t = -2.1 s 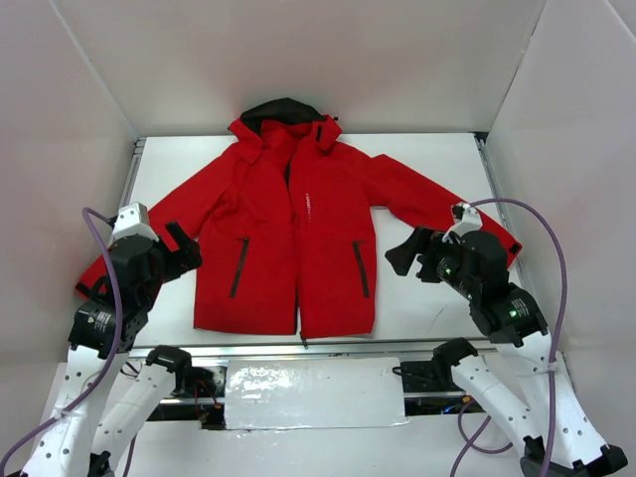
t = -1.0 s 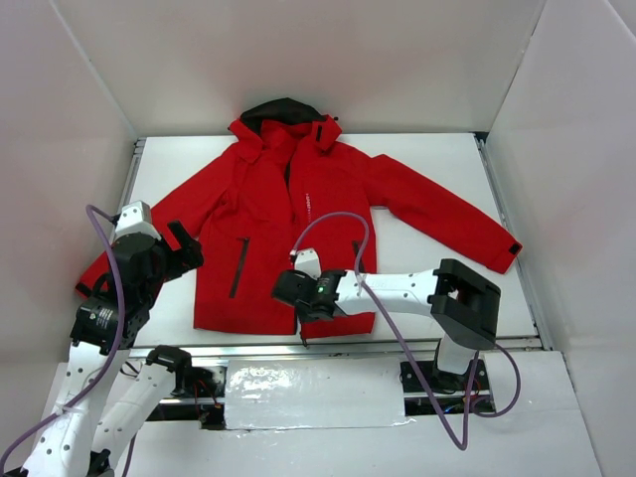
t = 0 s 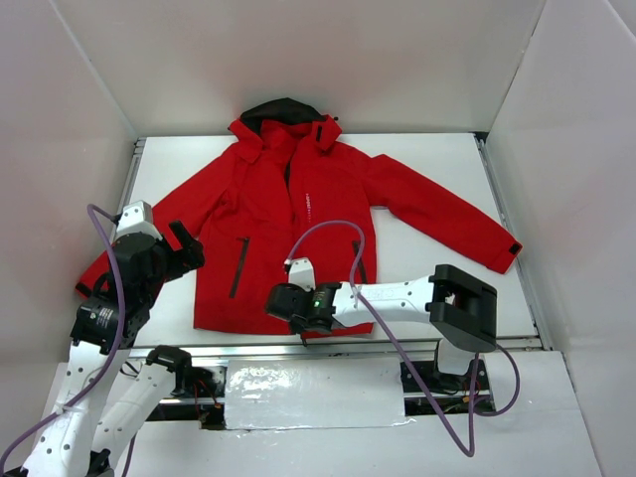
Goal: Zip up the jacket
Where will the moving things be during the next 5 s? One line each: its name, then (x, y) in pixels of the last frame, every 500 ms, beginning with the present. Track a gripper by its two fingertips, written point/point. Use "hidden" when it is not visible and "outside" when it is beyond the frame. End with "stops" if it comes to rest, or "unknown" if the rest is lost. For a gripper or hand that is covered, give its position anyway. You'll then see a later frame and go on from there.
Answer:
left gripper: (174, 223)/(200, 246) (176, 223)/(202, 247) (202, 234)/(228, 257) (295, 308)/(301, 312) (300, 303)/(305, 309) (301, 301)/(306, 307) (303, 301)/(309, 308) (307, 304)/(314, 311) (309, 313)/(315, 319) stops
right gripper: (294, 327)/(302, 333) (301, 330)/(307, 337) (307, 333)/(312, 339) (308, 325)/(313, 333) (309, 325)/(314, 333) (309, 325)/(314, 333) (313, 327)/(318, 335) (323, 331)/(328, 339) stops

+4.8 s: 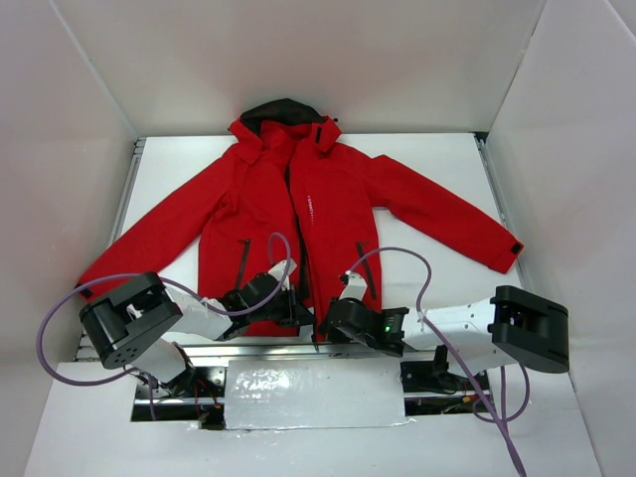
left gripper: (311, 316)/(315, 321) (315, 310)/(317, 314) (314, 307)/(316, 310) (315, 309)/(316, 312) (318, 309)/(319, 312) (319, 307)/(320, 310) (319, 304)/(319, 308) (303, 286)/(311, 302) (291, 310)/(295, 327) (290, 332)/(288, 348) (298, 331)/(293, 347)
right gripper: (323, 331)/(328, 339) (324, 326)/(328, 335) (321, 327)/(325, 333) (319, 329)/(323, 333) (318, 329)/(320, 332) (317, 325)/(319, 328) (319, 321)/(321, 324) (328, 314)/(330, 317) (332, 310)/(334, 313) stops

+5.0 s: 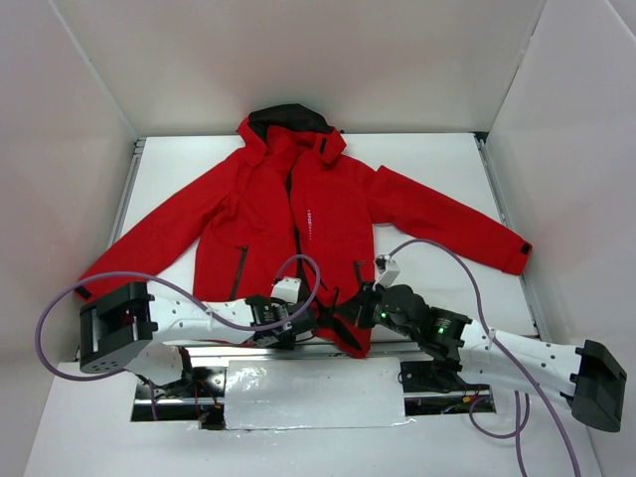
left gripper: (298, 331)/(293, 347) (301, 322)/(297, 332) (311, 297)/(310, 302) (316, 296)/(316, 299) (317, 295)/(317, 298) (318, 297)/(318, 300) stops
right gripper: (334, 308)/(336, 311) (332, 311)/(334, 314) (325, 312)/(327, 315) (325, 311)/(326, 314) (327, 307)/(328, 310) (327, 306)/(328, 309) (326, 305)/(327, 308) (324, 302)/(325, 305) stops

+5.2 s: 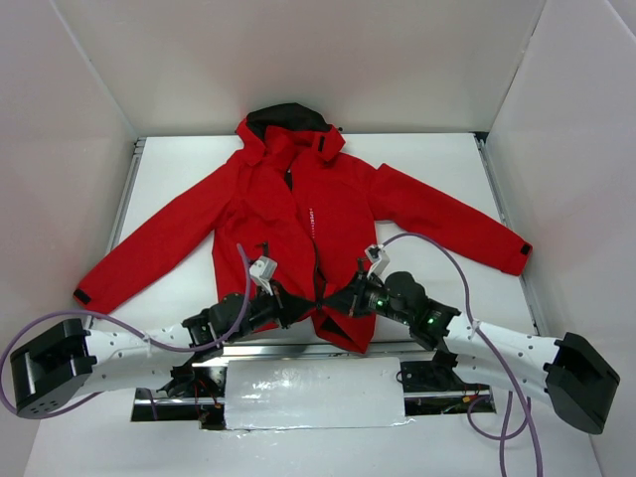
left gripper: (315, 302)/(315, 305) (321, 301)/(321, 304) (322, 302)/(322, 305) (324, 305)/(324, 308) (324, 315)/(324, 318) (326, 321)/(326, 324) stops
right gripper: (323, 300)/(324, 303) (326, 297)/(327, 300) (328, 296)/(329, 299) (329, 299)/(330, 302) (333, 294)/(336, 301) (334, 289)/(339, 296) (335, 318)/(342, 327) (330, 333)/(335, 341) (329, 330)/(333, 337) stops

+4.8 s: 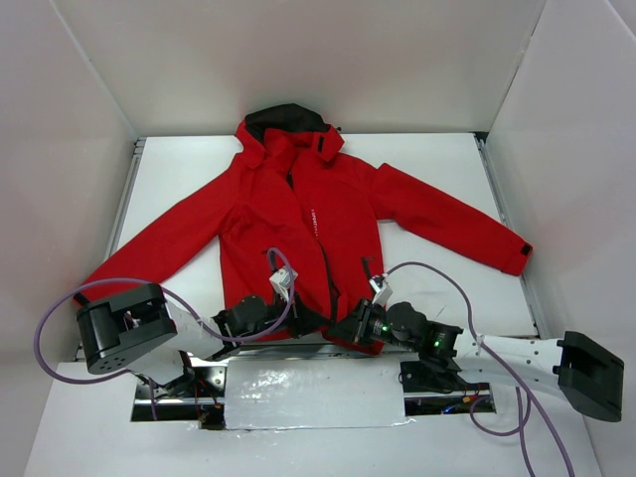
left gripper: (330, 321)/(330, 324) (330, 321)/(330, 324) (331, 321)/(331, 324) (332, 320)/(332, 323) (333, 319)/(333, 322) (335, 321)/(335, 324) (337, 322)/(337, 325) (342, 316)/(342, 319) (347, 314)/(347, 317) (346, 317)/(346, 320) (338, 331)/(338, 334)
right gripper: (327, 329)/(330, 335) (327, 330)/(329, 334) (327, 330)/(329, 334) (327, 329)/(329, 333) (327, 329)/(329, 332) (329, 333)/(331, 336) (333, 335)/(335, 338) (342, 326)/(344, 329) (350, 313)/(352, 315) (350, 300)/(352, 302) (334, 275)/(336, 277)

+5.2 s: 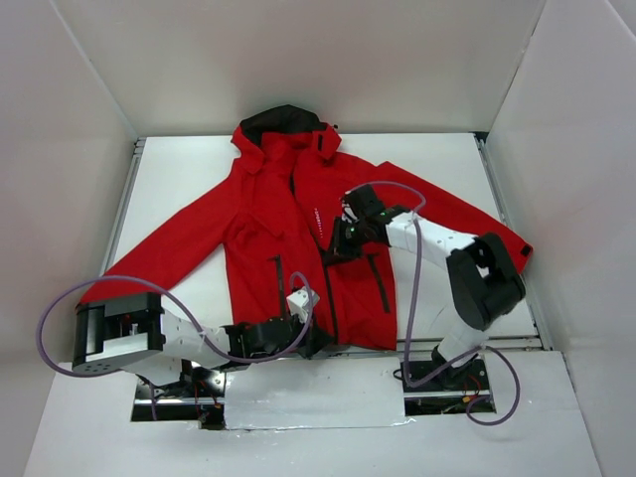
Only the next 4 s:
red hooded jacket: (307, 235) (311, 237) (315, 239) (326, 245) (334, 240) stops
left gripper: (334, 339)/(334, 342) (334, 353)/(334, 356) (332, 356)/(332, 359) (335, 361)/(335, 364) (333, 351)/(334, 354) (330, 348)/(333, 351) (311, 305)/(323, 331) (234, 212)/(258, 246) (171, 196)/(204, 236)
right gripper: (324, 261)/(326, 263) (311, 209)/(313, 211) (326, 173)/(328, 175) (356, 145)/(358, 147) (372, 116)/(375, 118) (371, 99)/(381, 106) (373, 97)/(390, 111) (386, 166)/(400, 188) (436, 235)/(445, 270)

